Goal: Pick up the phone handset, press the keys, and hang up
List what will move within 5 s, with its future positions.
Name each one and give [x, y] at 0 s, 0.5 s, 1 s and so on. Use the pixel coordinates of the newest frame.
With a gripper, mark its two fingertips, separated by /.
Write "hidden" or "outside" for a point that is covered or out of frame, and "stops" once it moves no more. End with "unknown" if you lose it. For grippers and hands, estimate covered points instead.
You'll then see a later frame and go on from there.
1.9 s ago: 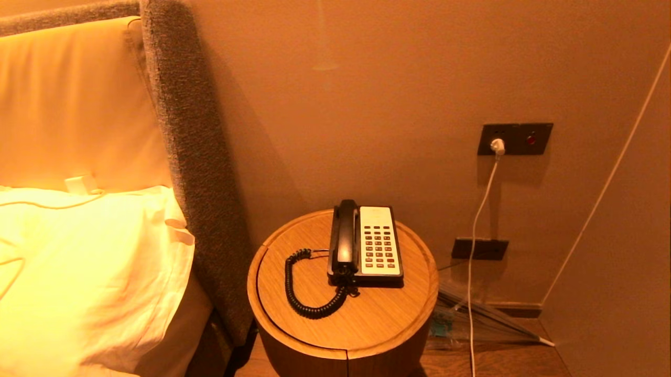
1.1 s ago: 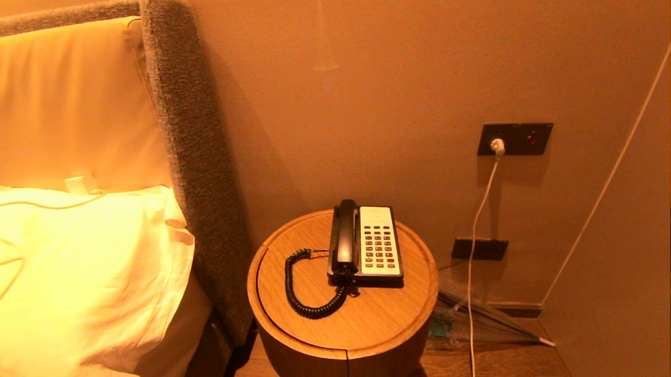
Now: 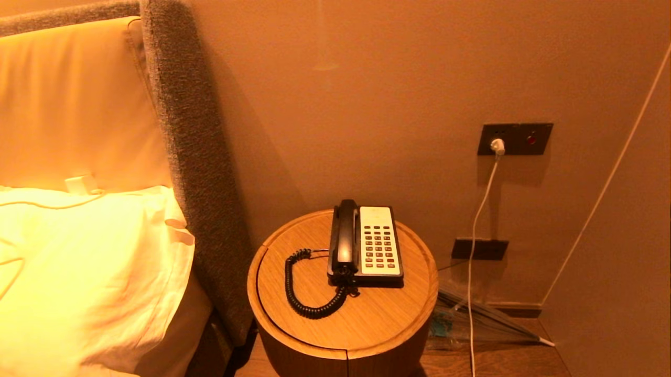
black phone handset: [346, 237] [346, 237] [346, 236] [347, 231] [348, 225] [349, 218] stops
phone base with white keypad: [366, 246] [366, 246] [366, 245] [367, 241] [370, 235] [373, 229] stops
robot's left gripper: outside outside outside outside outside outside outside outside [22, 213]/[25, 214] [256, 139]/[259, 139] [317, 180]/[342, 183]

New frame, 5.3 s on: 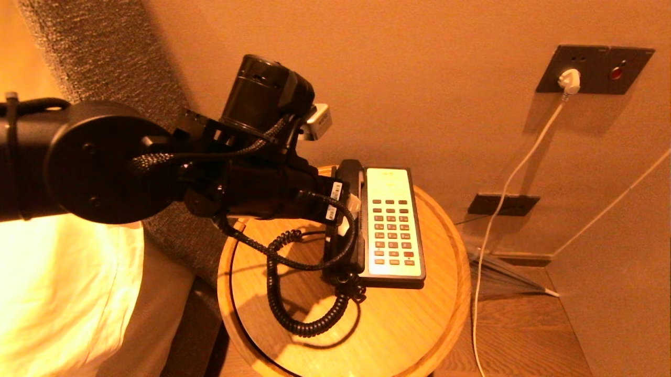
black phone handset: [349, 217] [349, 217] [349, 217] [349, 217] [349, 217] [346, 216] [343, 214] [337, 206] [308, 186] [211, 182] [26, 204]
robot's left gripper: [312, 194]/[353, 204] [312, 195]/[364, 211] [315, 193]/[375, 205] [315, 205]/[377, 217] [312, 207]/[375, 218] [327, 212]/[361, 218] [332, 213]/[354, 217] [322, 196]/[346, 199] [300, 163]/[327, 162] [196, 173]/[224, 155] [8, 241]/outside

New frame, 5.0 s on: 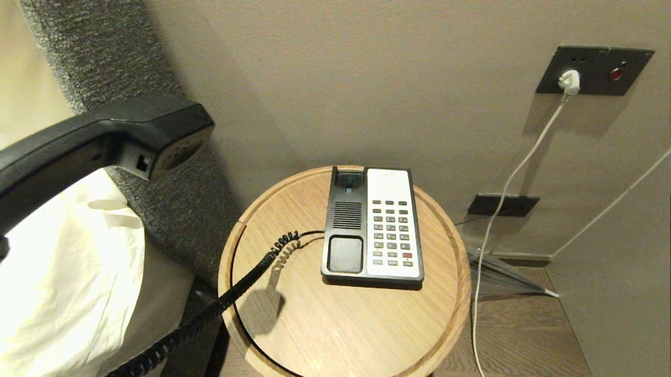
black phone handset: [26, 204] [4, 191] [2, 184] [0, 178] [2, 188] [16, 208] [23, 218] [25, 221] [24, 223] [24, 224] [27, 234]
robot's left gripper: [8, 241]/outside outside outside outside outside [1, 242]/outside [9, 245]/outside [15, 248]/[3, 221] [11, 250]/outside [10, 251]/outside [15, 264]/[5, 241]
robot's right gripper: outside outside outside outside outside [534, 191]/[535, 191] [439, 199]/[440, 199] [408, 219]/[409, 219] [397, 224]/[398, 224] [397, 227]/[398, 227] [401, 218]/[402, 218]

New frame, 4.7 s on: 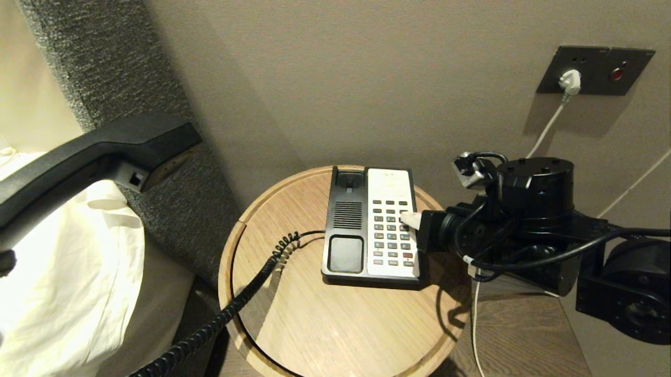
black phone handset: [23, 225] [28, 238] [28, 238] [30, 245] [30, 246] [30, 247] [28, 246] [27, 245] [25, 244] [27, 248] [29, 252]
robot's left gripper: [11, 254]/outside [16, 266]/[6, 244] [16, 267]/[6, 245] [18, 274]/[10, 254] [18, 276]/[9, 255] [17, 276]/[7, 256] [13, 276]/[2, 256] [13, 277]/[2, 256] [10, 275]/outside [10, 275]/outside [16, 282]/[7, 264]
robot's right gripper: [397, 227]/[398, 227] [401, 215]/[402, 215] [400, 225]/[401, 225] [400, 233]/[401, 233] [398, 237]/[399, 236] [397, 240]/[398, 240] [396, 238]/[397, 237] [394, 240]/[395, 240] [393, 243]/[395, 243] [396, 246]/[397, 246] [398, 237]/[399, 237]

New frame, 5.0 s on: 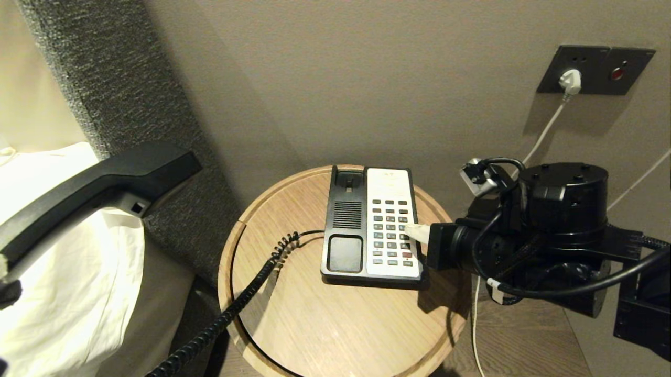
black phone handset: [29, 252] [31, 257] [32, 260] [33, 260] [35, 259] [69, 251] [176, 229] [275, 220] [331, 220] [339, 220] [343, 218]
robot's left gripper: [16, 282]/[7, 264] [16, 287]/[7, 269] [18, 290]/[10, 272] [18, 289]/[10, 272] [18, 289]/[10, 272] [34, 271]/[28, 253] [171, 222]/[194, 213] [274, 192]/[302, 188] [313, 208]/[339, 207] [321, 203]/[346, 202] [324, 206]/[347, 205]
robot's right gripper: [398, 237]/[399, 237] [403, 251]/[404, 251] [401, 264]/[402, 263] [401, 270]/[402, 269] [402, 276]/[403, 275] [405, 264]/[406, 264] [431, 233]/[432, 233] [459, 210]/[460, 210] [474, 203]/[475, 203] [477, 210]/[478, 210] [477, 217]/[478, 217]

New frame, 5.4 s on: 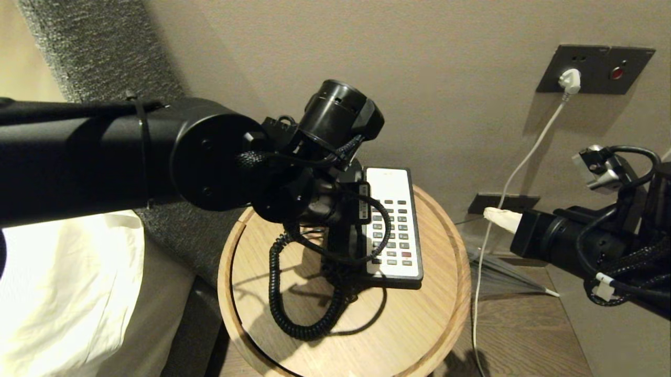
robot's left gripper: [326, 210]/[349, 210] [331, 208]/[353, 208] [322, 205]/[362, 205] [297, 193]/[335, 191] [239, 167]/[242, 166] [197, 154]/[200, 153] [191, 156]/[194, 155] [191, 156]/[194, 155] [191, 157]/[194, 155] [190, 164]/[193, 163] [107, 217]/[110, 216]
robot's right gripper: [477, 218]/[478, 218] [477, 222]/[478, 222] [477, 224]/[478, 224] [471, 229]/[472, 229] [430, 216]/[431, 215] [408, 242]/[409, 242] [402, 256]/[403, 256] [400, 265]/[401, 265] [401, 269]/[402, 269] [408, 259]/[409, 259] [452, 245]/[453, 245]

